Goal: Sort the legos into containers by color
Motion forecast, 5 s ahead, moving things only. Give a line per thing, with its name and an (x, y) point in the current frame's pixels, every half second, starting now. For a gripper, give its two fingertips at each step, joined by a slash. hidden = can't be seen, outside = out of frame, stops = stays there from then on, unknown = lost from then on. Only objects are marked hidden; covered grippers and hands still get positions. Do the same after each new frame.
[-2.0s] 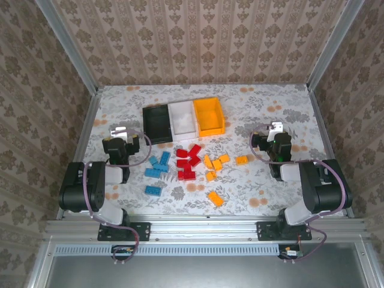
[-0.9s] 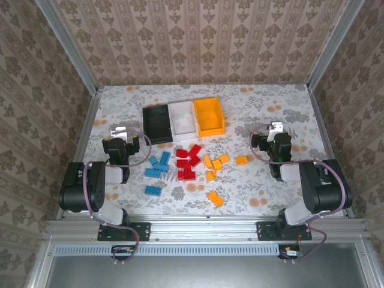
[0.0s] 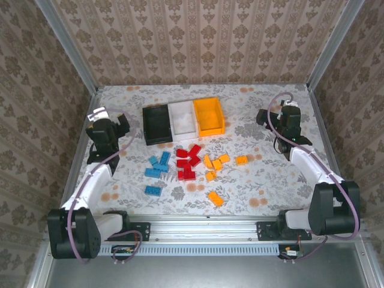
orange lego brick: (241, 160) (241, 160) (241, 160) (241, 160) (242, 160) (236, 144) (220, 123) (205, 119) stops
robot's left gripper: (97, 125)/(119, 117) (131, 133)/(153, 130) (139, 147)/(160, 145) (140, 148)/(161, 147) (139, 148)/(160, 146) (140, 150)/(160, 148) (139, 153)/(159, 151) (135, 160)/(155, 157) (136, 161)/(156, 157) (141, 159)/(160, 156) (149, 156)/(167, 156)
robot's right gripper: (263, 112)/(284, 119) (234, 127)/(254, 131) (231, 152)/(249, 152) (234, 160)/(250, 159) (236, 158)/(246, 157) (235, 149)/(244, 149) (213, 112)/(221, 113) (200, 112)/(213, 114) (200, 105)/(216, 106) (210, 150)/(231, 144) (212, 193)/(230, 181)

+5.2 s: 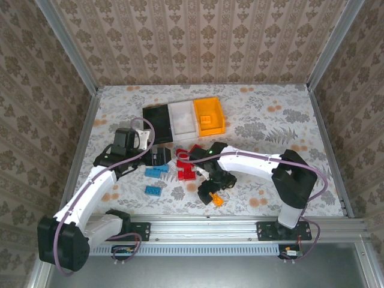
long orange lego brick: (215, 199) (216, 199) (221, 191) hidden hidden hidden (216, 119) stops
robot's right gripper: (209, 201)/(226, 188) (210, 201)/(223, 193) (217, 195)/(222, 192) (215, 136)/(222, 135) (205, 109)/(211, 108) (205, 108)/(216, 107) (202, 98)/(217, 97) (214, 155)/(230, 152) (205, 174)/(219, 170) (206, 176)/(218, 172) (207, 177)/(217, 174)

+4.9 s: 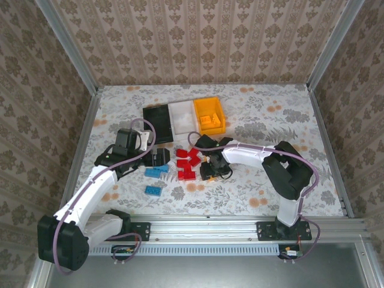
small orange lego brick: (211, 176) (212, 171) (212, 152) hidden (203, 113) stops
robot's left gripper: (150, 156)/(168, 155) (150, 156)/(168, 156) (150, 156)/(168, 155) (149, 156)/(167, 156) (147, 159)/(166, 158) (148, 160)/(167, 159) (175, 166)/(192, 169) (187, 169)/(203, 172) (187, 168)/(203, 171) (176, 159)/(193, 162) (144, 158)/(161, 156)
robot's right gripper: (206, 177)/(217, 174) (209, 176)/(218, 173) (209, 137)/(218, 136) (199, 100)/(208, 99) (202, 110)/(211, 108) (202, 113)/(215, 112) (218, 145)/(230, 146) (222, 152)/(233, 153) (221, 152)/(232, 153) (208, 158)/(219, 158) (182, 166)/(193, 164)

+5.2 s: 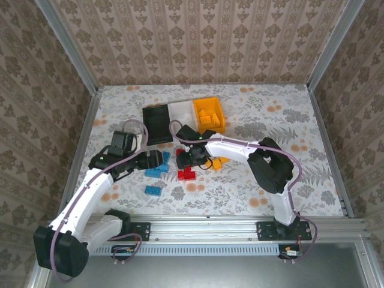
small red lego brick: (187, 168) (189, 168) hidden hidden hidden (188, 128) (188, 128) (188, 128) (188, 128) hidden hidden
robot's left gripper: (142, 161)/(160, 158) (142, 161)/(160, 158) (144, 160)/(161, 157) (147, 165)/(165, 161) (147, 167)/(165, 163) (154, 170)/(172, 170) (149, 171)/(166, 170) (145, 173)/(163, 171) (144, 172)/(162, 168) stops
robot's right gripper: (182, 166)/(193, 163) (183, 165)/(189, 163) (181, 137)/(187, 135) (180, 114)/(186, 112) (177, 119)/(188, 116) (191, 126)/(208, 124) (198, 178)/(215, 174) (187, 178)/(203, 174) (186, 178)/(200, 174) (190, 172)/(196, 171) (183, 134)/(189, 134)

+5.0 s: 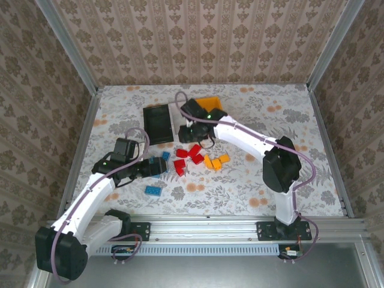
robot's left gripper: (146, 170)/(164, 167) (143, 175)/(162, 171) (145, 183)/(166, 183) (142, 187)/(164, 187) (145, 192)/(163, 192) (146, 192)/(160, 192) (151, 184)/(164, 183) (154, 161)/(166, 159) (155, 139)/(167, 137) (155, 124)/(167, 122) (154, 123)/(167, 121)
robot's right gripper: (183, 139)/(189, 138) (180, 124)/(188, 123) (177, 117)/(189, 117) (200, 133)/(215, 131) (208, 146)/(223, 144) (208, 146)/(223, 144) (208, 145)/(223, 143) (209, 141)/(224, 139) (211, 140)/(229, 139) (220, 147)/(240, 146) (222, 152)/(244, 152)

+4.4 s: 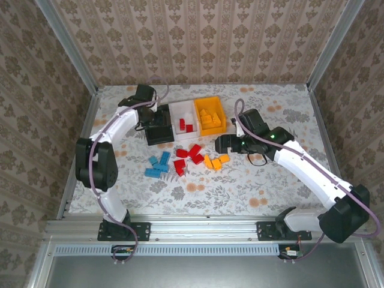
orange lego brick: (217, 164) (217, 164) (217, 164) (217, 164) (217, 164) (217, 164) (219, 165) (220, 162) (215, 136) (210, 111) (212, 111)
orange lego brick: (224, 158) (224, 158) (224, 158) (224, 158) (224, 158) (224, 159) (229, 157) (236, 153) stops
robot's left gripper: (155, 124)/(167, 123) (154, 123)/(167, 121) (153, 123)/(167, 120) (156, 127)/(172, 126) (150, 147)/(166, 145) (149, 149)/(166, 148) (149, 152)/(166, 151) (148, 154)/(166, 151) (147, 154)/(165, 152) stops
robot's right gripper: (219, 146)/(239, 145) (222, 152)/(243, 152) (223, 154)/(245, 154) (215, 159)/(232, 158) (213, 162)/(223, 161) (212, 161)/(221, 159) (212, 162)/(223, 161) (217, 164)/(223, 163) (211, 127)/(217, 127) (204, 107)/(210, 107) (204, 104)/(213, 104)

